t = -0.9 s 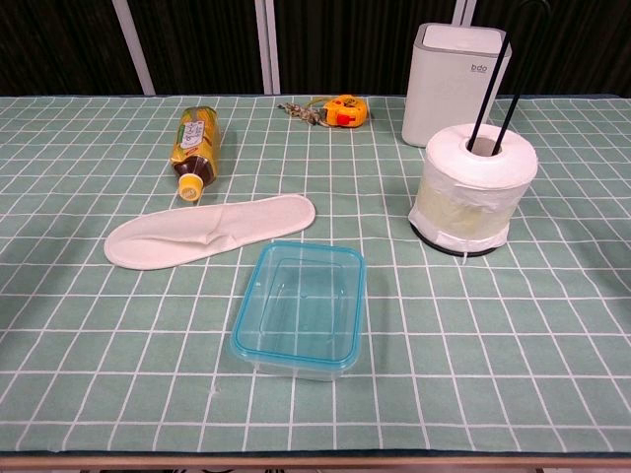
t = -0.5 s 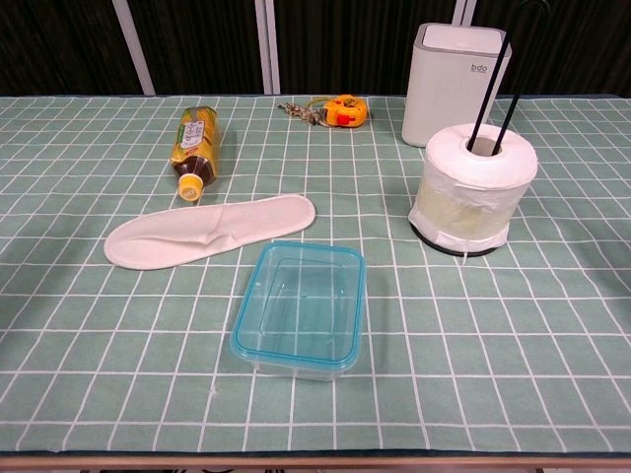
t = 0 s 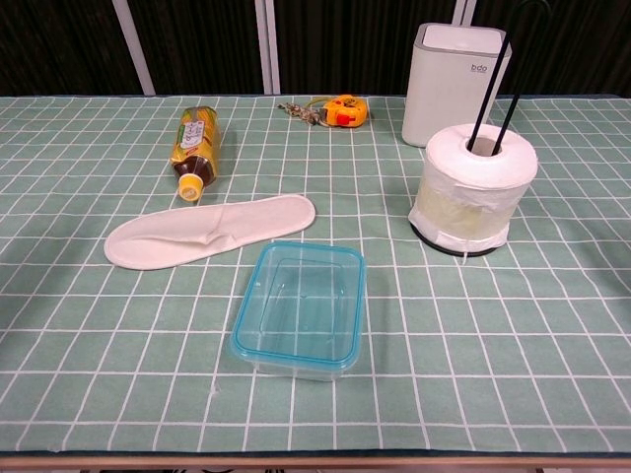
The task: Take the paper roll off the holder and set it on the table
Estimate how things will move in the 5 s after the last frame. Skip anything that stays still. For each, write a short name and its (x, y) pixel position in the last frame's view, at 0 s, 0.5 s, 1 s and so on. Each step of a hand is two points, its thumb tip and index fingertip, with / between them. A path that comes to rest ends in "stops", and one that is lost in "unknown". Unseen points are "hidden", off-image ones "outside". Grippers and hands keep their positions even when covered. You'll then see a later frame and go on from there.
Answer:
white paper roll: (471, 189) (471, 189) (471, 189) (471, 189) (471, 189) (467, 188) (455, 183) (447, 168) (466, 104) hidden hidden
black wire roll holder: (481, 149) (481, 149) (481, 149) (481, 149) (481, 149) (477, 148) (465, 142) (454, 138) (448, 134) (447, 130) (445, 128)
black robot hand: outside outside (576, 207)/(598, 121) (528, 221)/(554, 142) (492, 219)/(517, 147) (461, 215)/(489, 154) (445, 204)/(474, 148) (435, 187)/(466, 134) (455, 121)/(489, 71) outside outside

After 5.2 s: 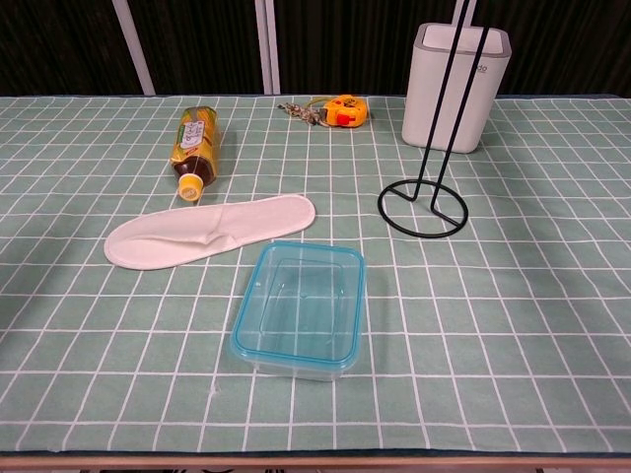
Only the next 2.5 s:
white paper roll: hidden (629, 84) (593, 199) (550, 239) stops
black robot hand: outside outside (593, 253)/(613, 187) (550, 271)/(584, 202) outside outside

